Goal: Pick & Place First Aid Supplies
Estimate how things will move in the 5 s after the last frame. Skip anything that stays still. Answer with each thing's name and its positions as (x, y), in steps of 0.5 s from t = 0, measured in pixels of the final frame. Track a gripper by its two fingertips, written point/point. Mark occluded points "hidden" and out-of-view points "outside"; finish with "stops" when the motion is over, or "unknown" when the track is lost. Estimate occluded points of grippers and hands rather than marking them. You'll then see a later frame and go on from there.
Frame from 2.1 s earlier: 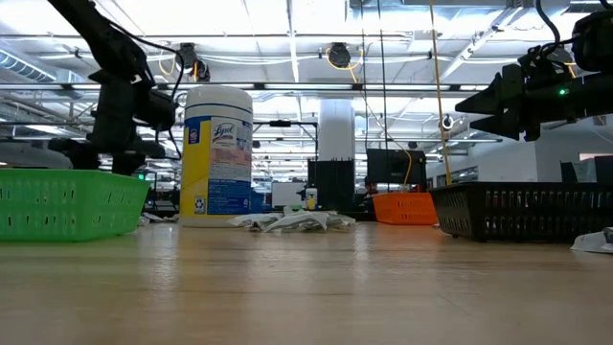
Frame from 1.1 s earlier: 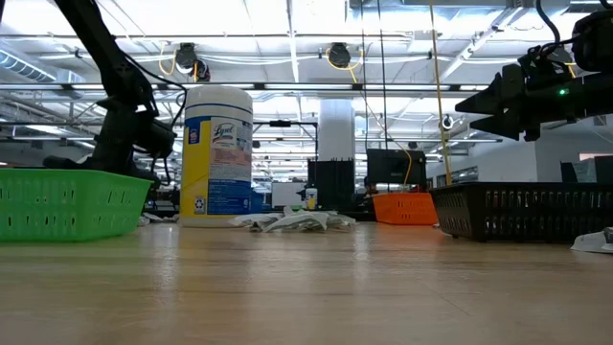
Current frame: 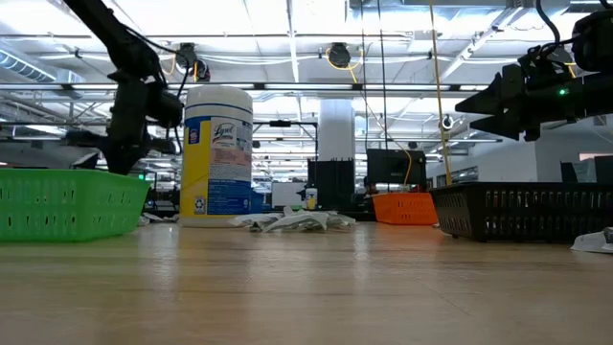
robot's left gripper: (113, 188)/(113, 188) (150, 172)/(150, 172) (216, 175)/(216, 175) (232, 192)/(232, 192) (231, 199)/(238, 199) (221, 186)/(244, 184) (199, 179)/(228, 179) (149, 181)/(180, 179) (93, 192)/(130, 190) (95, 213)/(129, 212) (99, 220)/(126, 219)

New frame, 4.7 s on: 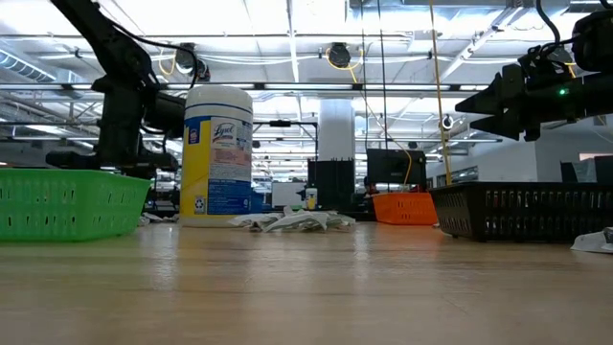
robot's left gripper: (92, 217)/(124, 217) (100, 220)/(125, 219) (90, 227)/(99, 227) (101, 213)/(101, 213) (115, 183)/(115, 183) (156, 176)/(156, 176) (221, 175)/(221, 175) (233, 198)/(233, 198) (229, 196)/(241, 196) (222, 184)/(241, 182) (181, 180)/(204, 179)

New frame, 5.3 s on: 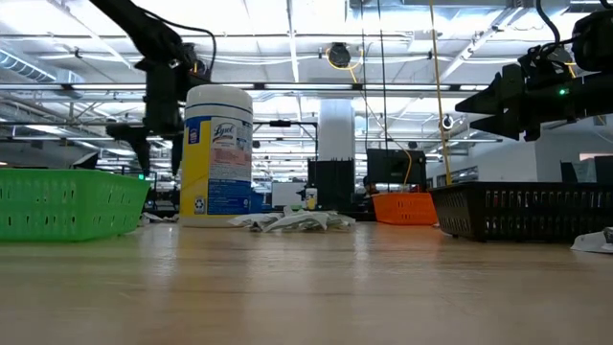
small white first aid packet: (147, 218) (147, 218) (147, 218) (145, 219) (142, 219) hidden (181, 180) hidden hidden hidden hidden
robot's left gripper: (146, 178)/(172, 178) (134, 191)/(162, 190) (131, 222)/(159, 222) (139, 223)/(153, 222) (142, 213)/(142, 213) (122, 189)/(122, 189) (176, 177)/(176, 177) (223, 169)/(223, 169) (230, 193)/(230, 193) (231, 201)/(234, 201) (222, 194)/(242, 193)

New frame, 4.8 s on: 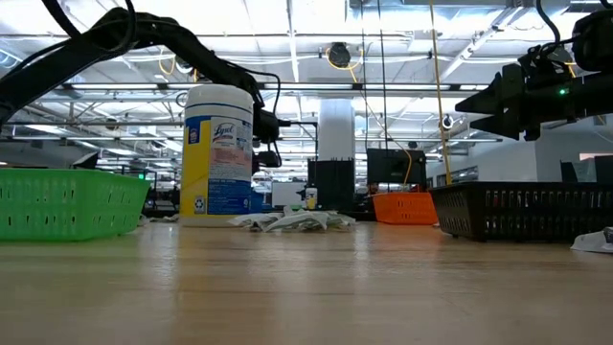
robot's left gripper: (225, 200)/(239, 200) (218, 184)/(241, 182) (191, 179)/(215, 176) (141, 174)/(167, 171) (98, 185)/(130, 183) (98, 215)/(134, 213) (99, 226)/(134, 226) (116, 225)/(117, 225) (128, 187)/(128, 187) (162, 172)/(163, 172) (216, 173)/(216, 173)

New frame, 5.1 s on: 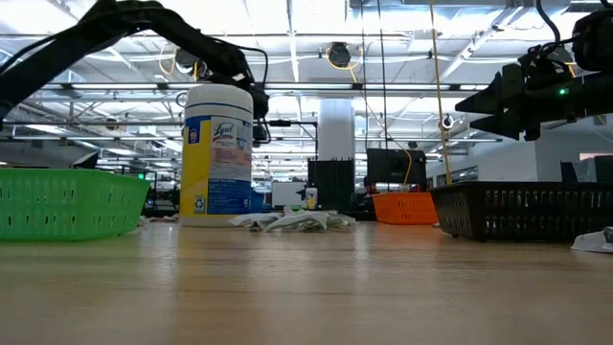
robot's left gripper: (221, 172)/(221, 172) (230, 195)/(230, 195) (231, 196)/(238, 196) (213, 181)/(240, 181) (175, 180)/(208, 179) (123, 184)/(160, 183) (106, 205)/(148, 201) (89, 228)/(126, 226) (95, 231)/(104, 231) (113, 209)/(114, 209) (121, 184)/(121, 184)

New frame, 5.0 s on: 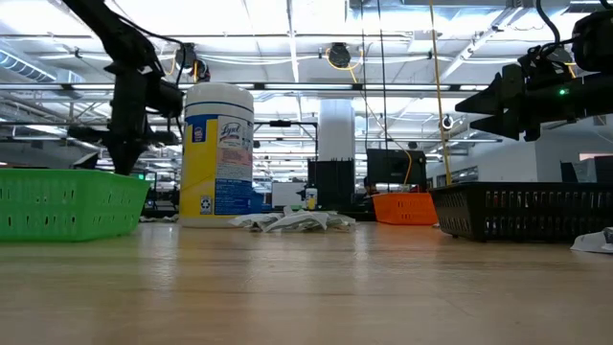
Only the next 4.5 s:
robot's left gripper: (121, 184)/(121, 184) (155, 178)/(155, 178) (211, 175)/(211, 175) (229, 181)/(229, 181) (236, 195)/(239, 195) (222, 186)/(240, 185) (194, 177)/(216, 175) (172, 184)/(194, 181) (164, 201)/(188, 198) (166, 214)/(190, 212)

